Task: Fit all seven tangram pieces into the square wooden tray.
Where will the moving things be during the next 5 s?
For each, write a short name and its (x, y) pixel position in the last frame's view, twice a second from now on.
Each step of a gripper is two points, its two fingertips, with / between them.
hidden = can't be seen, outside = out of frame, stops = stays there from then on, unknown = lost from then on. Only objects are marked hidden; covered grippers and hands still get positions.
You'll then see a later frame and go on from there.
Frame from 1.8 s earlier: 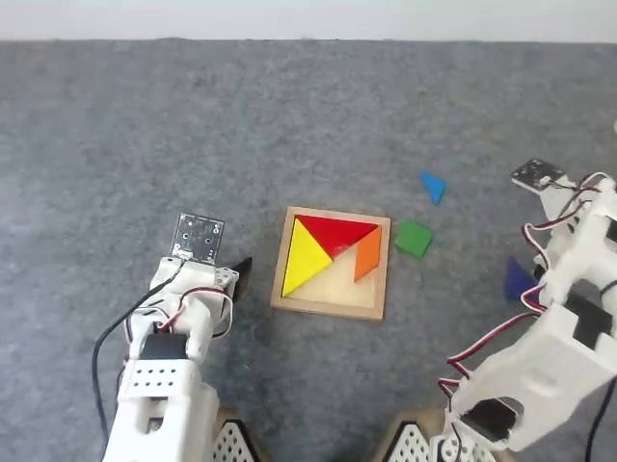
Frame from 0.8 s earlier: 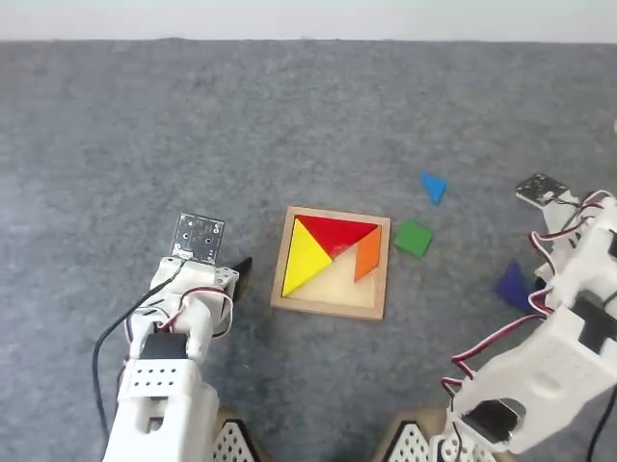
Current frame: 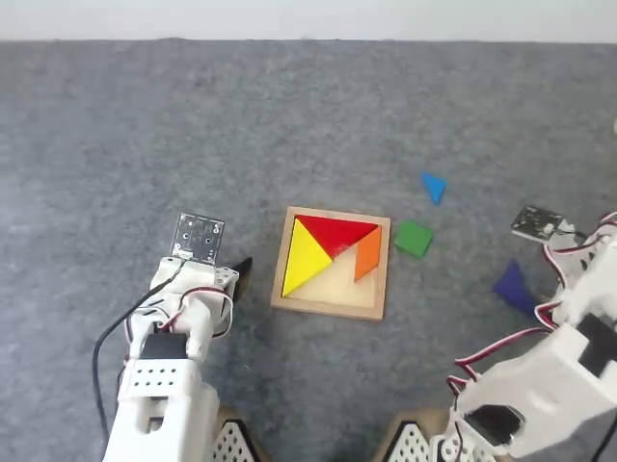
small brown triangle: hidden (553, 304) (557, 303) hidden hidden (348, 273) (344, 275) (345, 275) (345, 275) (346, 271) (346, 264)
right gripper: (556, 312)/(571, 288) (557, 316)/(565, 295) (559, 313)/(569, 294) (514, 278)/(528, 264) (407, 245)/(426, 237) (337, 270)/(357, 264) (330, 271)/(352, 271) (330, 271)/(353, 271) (330, 271)/(353, 272) (331, 261)/(356, 263) (336, 237)/(362, 239)

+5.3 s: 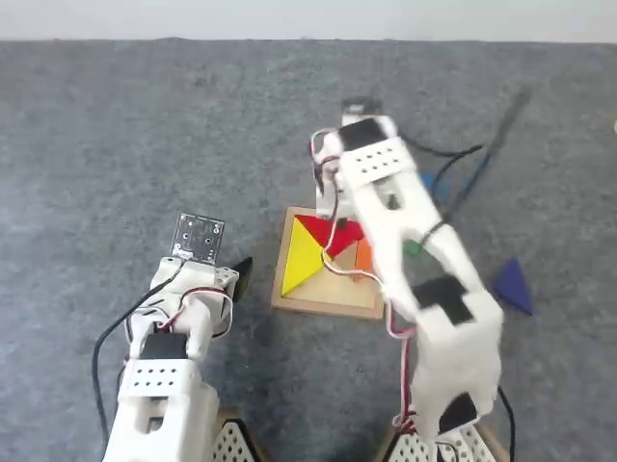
green square: (414, 239) (414, 239) (414, 239) (414, 239) hidden hidden hidden hidden (331, 288) stops
right gripper: (338, 223)/(365, 224) (442, 238)/(469, 236) (465, 250)/(493, 242) (420, 256)/(448, 237) (404, 257)/(432, 231) (405, 254)/(429, 230) (407, 248)/(430, 227) (375, 264)/(398, 243) (321, 297)/(343, 276) stops

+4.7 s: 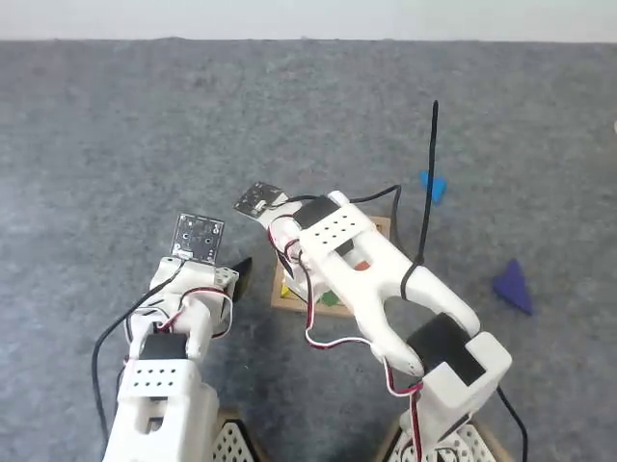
right gripper: (318, 298)/(340, 277) (320, 296)/(342, 275) (322, 294)/(346, 272) (323, 278)/(348, 255) (401, 267)/(428, 247) (477, 289)/(504, 271) (493, 298)/(526, 288) (491, 296)/(528, 293) (494, 290)/(529, 289) (498, 289)/(531, 290) (510, 284)/(540, 290)

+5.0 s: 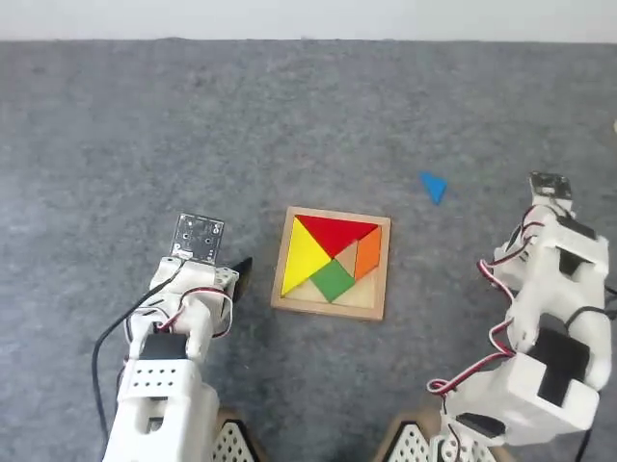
purple triangle: hidden hidden hidden hidden (508, 254) (458, 248) (405, 272) (353, 296) stops
right gripper: (510, 284)/(540, 290) (510, 271)/(537, 282) (510, 258)/(535, 275) (514, 253)/(538, 271) (498, 242)/(523, 253) (450, 241)/(471, 237) (405, 272)/(409, 258) (360, 303)/(346, 279) stops

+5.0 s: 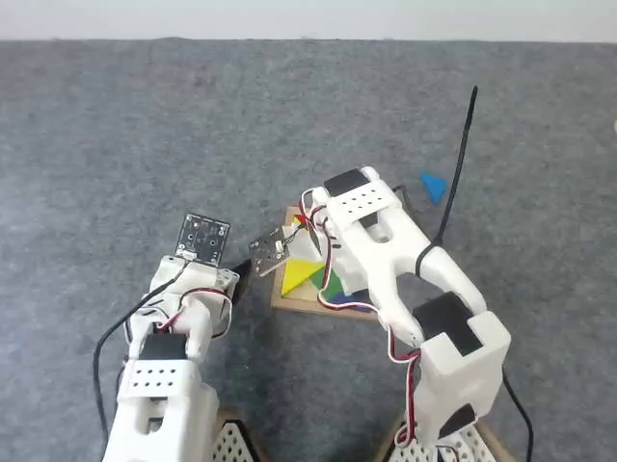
small blue triangle: (434, 187) (434, 187) (434, 187) (434, 187) hidden hidden (434, 187) (431, 190) (406, 204) (382, 218) (359, 244)
right gripper: (359, 303)/(350, 278) (360, 297)/(355, 269) (362, 308)/(360, 284) (365, 303)/(366, 280) (397, 257)/(411, 237) (429, 210)/(455, 193) (424, 198)/(447, 181) (423, 196)/(441, 184) (398, 210)/(415, 197) (374, 224)/(389, 210) (351, 251)/(364, 235)

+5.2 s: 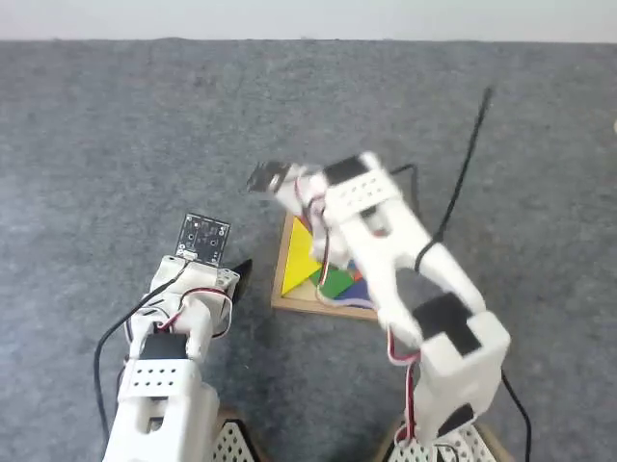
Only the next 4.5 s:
small blue triangle: (350, 262) (329, 289) (317, 293) hidden hidden (305, 293) stops
left gripper: (201, 252)/(252, 260) (174, 254)/(225, 253) stops
right gripper: (343, 269)/(354, 252) (324, 295)/(331, 277) (313, 299)/(317, 280) (308, 301)/(310, 282) (305, 303)/(308, 282) (342, 257)/(358, 238) (411, 289)/(430, 278) (444, 307)/(463, 301) (456, 311)/(473, 308) (455, 314)/(472, 311)

